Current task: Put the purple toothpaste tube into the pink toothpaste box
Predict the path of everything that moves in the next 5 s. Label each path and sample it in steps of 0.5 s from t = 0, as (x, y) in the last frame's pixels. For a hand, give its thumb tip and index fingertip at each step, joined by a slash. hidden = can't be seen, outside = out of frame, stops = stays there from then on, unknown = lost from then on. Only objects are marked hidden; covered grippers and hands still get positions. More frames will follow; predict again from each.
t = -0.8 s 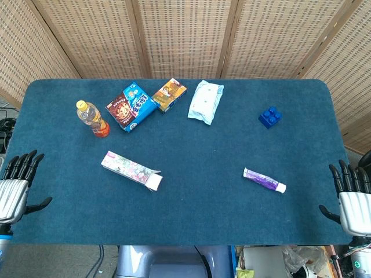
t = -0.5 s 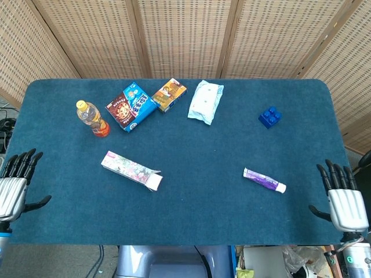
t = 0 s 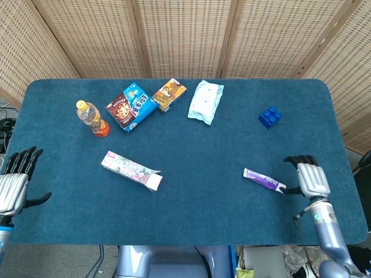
purple toothpaste tube: (264, 180) (264, 180) (264, 180) (264, 180) (265, 177) (265, 175) (266, 176) (268, 177) (277, 175) (278, 174) (277, 162)
pink floral toothpaste box: (130, 170) (130, 170) (130, 170) (130, 170) (130, 170) (130, 170) (130, 170) (130, 170) (130, 170) (136, 171) (156, 162)
left robot hand: (51, 193)/(43, 149) (52, 191)/(44, 148) (52, 190)/(44, 147) (52, 189)/(43, 146) (52, 188)/(45, 146) (60, 187)/(58, 144) (77, 181)/(92, 144) (106, 177)/(132, 152) (119, 181)/(146, 159) (128, 180)/(144, 163) (151, 171)/(162, 152)
right robot hand: (280, 188)/(284, 160) (270, 188)/(275, 163) (263, 188)/(268, 167) (264, 188)/(269, 173) (266, 187)/(270, 174) (268, 185)/(270, 172) (270, 183)/(271, 170) (274, 184)/(273, 171) (282, 182)/(282, 169) (284, 181)/(283, 167) (282, 169)/(283, 155)

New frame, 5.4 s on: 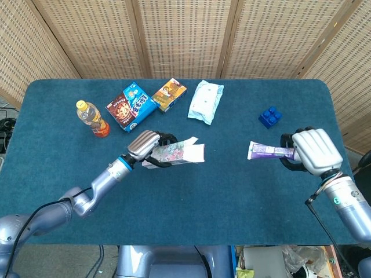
purple toothpaste tube: (276, 152) (270, 144) (265, 144) (259, 147) (250, 150) (243, 152) hidden hidden hidden hidden hidden
pink floral toothpaste box: (172, 155) (197, 153) (209, 153) (216, 153) (221, 153) (226, 154) (223, 154) (203, 155) (176, 164) (160, 169) (158, 168)
left robot hand: (171, 164)/(177, 142) (195, 164)/(201, 141) (208, 164)/(214, 140) (215, 164)/(220, 140) (220, 165)/(225, 140) (226, 166)/(229, 140) (222, 166)/(227, 141) (198, 165)/(207, 144) (169, 173)/(181, 154) (152, 177)/(166, 155) (124, 180)/(133, 145)
right robot hand: (281, 159)/(283, 145) (275, 150)/(277, 136) (269, 150)/(270, 136) (263, 153)/(262, 139) (257, 156)/(253, 141) (257, 156)/(246, 127) (274, 149)/(259, 99) (304, 144)/(298, 93) (311, 167)/(305, 122) (315, 188)/(312, 147) (319, 204)/(321, 162)

